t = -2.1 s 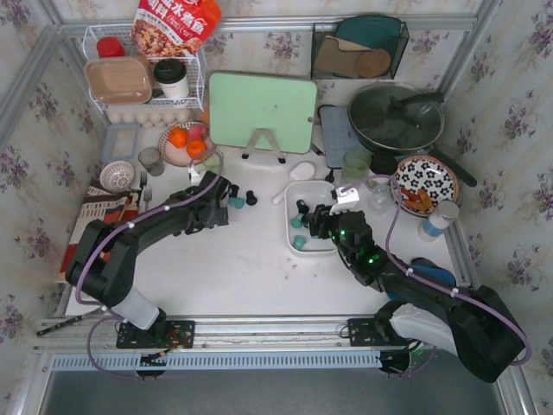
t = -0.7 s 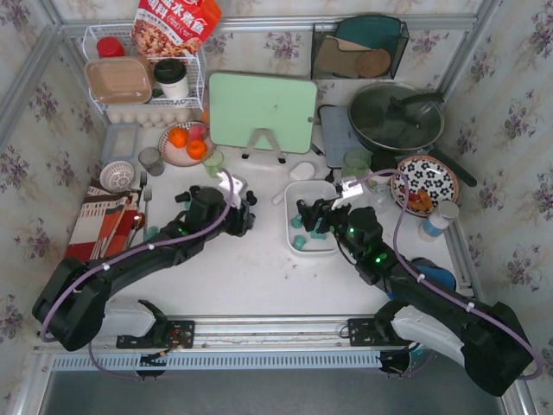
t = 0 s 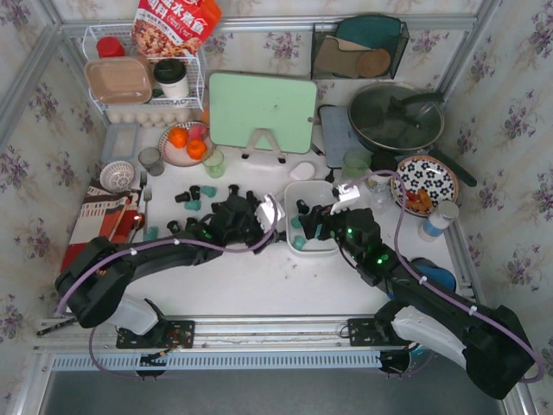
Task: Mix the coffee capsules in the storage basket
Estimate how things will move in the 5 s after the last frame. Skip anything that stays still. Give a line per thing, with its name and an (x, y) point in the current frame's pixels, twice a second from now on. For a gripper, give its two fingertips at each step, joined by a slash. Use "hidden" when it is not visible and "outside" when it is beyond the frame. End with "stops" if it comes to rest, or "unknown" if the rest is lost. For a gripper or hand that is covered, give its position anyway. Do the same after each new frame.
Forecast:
black coffee capsule: (282, 237) (283, 238) hidden hidden hidden hidden hidden (296, 215) hidden (332, 244) (332, 244)
robot's left gripper: (267, 222)/(276, 239) (277, 229)/(277, 249) (283, 223)/(283, 239) (285, 233)/(286, 241) (274, 231)/(277, 241) (290, 219)/(291, 231) (291, 218)/(293, 231) (279, 200)/(289, 233) (215, 192)/(243, 201) (222, 201)/(244, 205) (226, 200)/(244, 204)
robot's right gripper: (299, 216)/(318, 210) (303, 216)/(322, 210) (302, 215)/(321, 209) (307, 215)/(326, 209) (301, 214)/(320, 206) (279, 226)/(293, 215) (278, 224)/(287, 217) (301, 209)/(311, 206) (307, 217)/(335, 212) (318, 212)/(347, 210) (312, 214)/(338, 210)

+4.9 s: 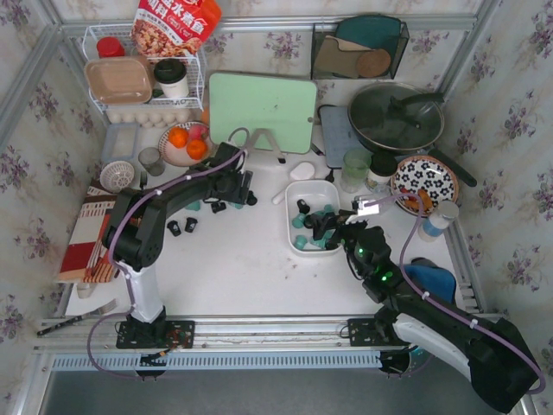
teal coffee capsule: (236, 202) hidden hidden hidden hidden hidden hidden hidden (313, 232) stops
robot's left gripper: (227, 197)/(244, 201) (236, 204)/(245, 206) (251, 212)/(260, 219) (284, 216)/(288, 230) (291, 219)/(294, 233) (291, 213)/(296, 232) (275, 199)/(289, 229) (197, 205)/(226, 211) (201, 213)/(228, 214) (208, 209)/(229, 211) (215, 208)/(225, 209)
robot's right gripper: (313, 213)/(340, 209) (309, 215)/(335, 210) (303, 214)/(327, 208) (286, 222)/(304, 213) (281, 227)/(293, 219) (288, 221)/(294, 217) (306, 218)/(316, 215) (307, 219)/(330, 215) (305, 218)/(328, 214) stops

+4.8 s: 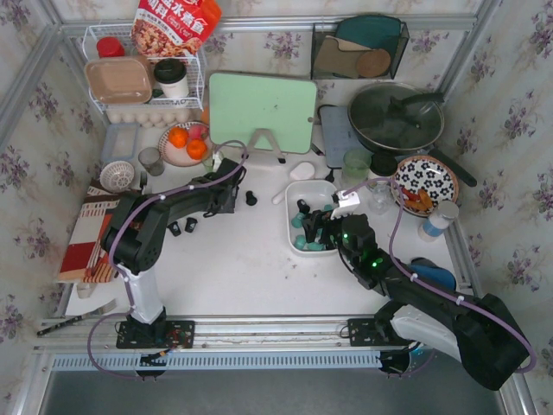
black coffee capsule: hidden hidden hidden hidden hidden (293, 217) (317, 219) hidden hidden (317, 232) (317, 232)
robot's left gripper: (212, 208)/(225, 209) (226, 204)/(238, 207) (271, 216)/(277, 228) (286, 218)/(290, 232) (289, 215)/(293, 229) (282, 200)/(294, 232) (249, 185)/(272, 209) (228, 193)/(256, 202) (235, 191)/(261, 192) (245, 196)/(262, 196) (248, 201)/(257, 201)
robot's right gripper: (303, 220)/(325, 215) (303, 219)/(325, 214) (290, 214)/(309, 205) (280, 228)/(293, 219) (281, 224)/(287, 220) (286, 219)/(292, 216) (318, 221)/(327, 219) (313, 220)/(333, 219) (316, 217)/(338, 216) stops

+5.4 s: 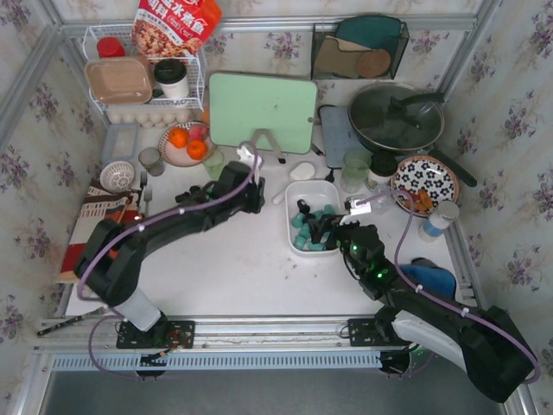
black coffee capsule: hidden (286, 217) hidden hidden (304, 219) hidden hidden hidden hidden hidden hidden
robot's left gripper: (255, 198)/(264, 201) (281, 216)/(285, 226) (291, 216)/(293, 227) (293, 213)/(296, 226) (276, 191)/(291, 220) (216, 189)/(244, 190) (224, 195)/(240, 195) (231, 193)/(238, 194) (259, 210)/(264, 215) (291, 218)/(293, 226) (296, 218)/(297, 227)
robot's right gripper: (309, 219)/(331, 214) (290, 213)/(310, 204) (282, 224)/(294, 217) (286, 219)/(289, 218) (305, 216)/(311, 214) (315, 219)/(329, 217) (318, 215)/(335, 214) (316, 216)/(332, 214) (301, 213)/(318, 208) (285, 222)/(300, 214) (285, 222)/(298, 216)

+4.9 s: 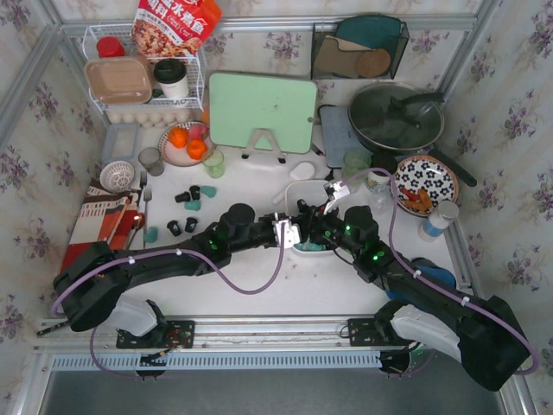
black coffee capsule: (191, 225) (191, 225) (191, 225) (191, 225) hidden hidden hidden (193, 224) (198, 222) (203, 225) (204, 230)
robot's left gripper: (296, 219)/(297, 228) (295, 217)/(297, 227) (294, 202)/(302, 234) (268, 187)/(286, 214) (174, 207)/(205, 204) (174, 232)/(196, 229) (195, 227)/(205, 226) (181, 221)/(196, 218) (195, 219)/(204, 217) (199, 219)/(208, 218) (198, 229)/(211, 229)
robot's right gripper: (285, 222)/(298, 216) (286, 221)/(295, 217) (293, 217)/(302, 213) (311, 201)/(323, 200) (305, 192)/(330, 189) (306, 209)/(326, 204) (302, 211)/(322, 206) (298, 212)/(318, 207) stops

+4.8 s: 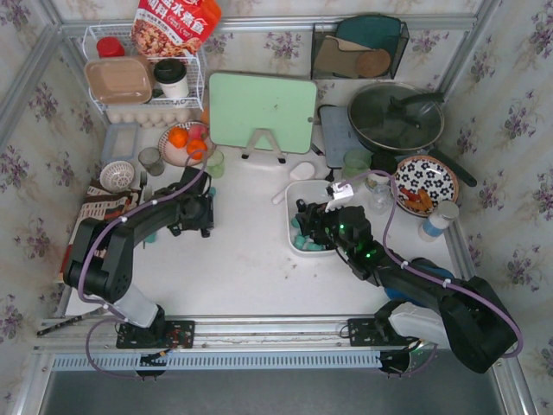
black coffee capsule: (205, 230) (204, 231) hidden (264, 186) (263, 194) (261, 213) (260, 227) (262, 229) (268, 227) (279, 220) hidden
robot's left gripper: (198, 228)/(211, 227) (199, 233)/(209, 232) (208, 223)/(214, 223) (247, 206)/(252, 209) (261, 196)/(266, 198) (258, 222)/(263, 222) (257, 230)/(261, 232) (260, 233)/(264, 235) (258, 231)/(269, 237) (194, 230)/(219, 228) (161, 247)/(184, 237)
robot's right gripper: (297, 214)/(316, 208) (297, 214)/(316, 208) (296, 213)/(315, 208) (286, 219)/(304, 209) (287, 217)/(306, 200) (274, 244)/(288, 215) (257, 246)/(267, 216) (257, 241)/(263, 222) (260, 238)/(265, 223) (283, 218)/(294, 207) (293, 212)/(319, 201)

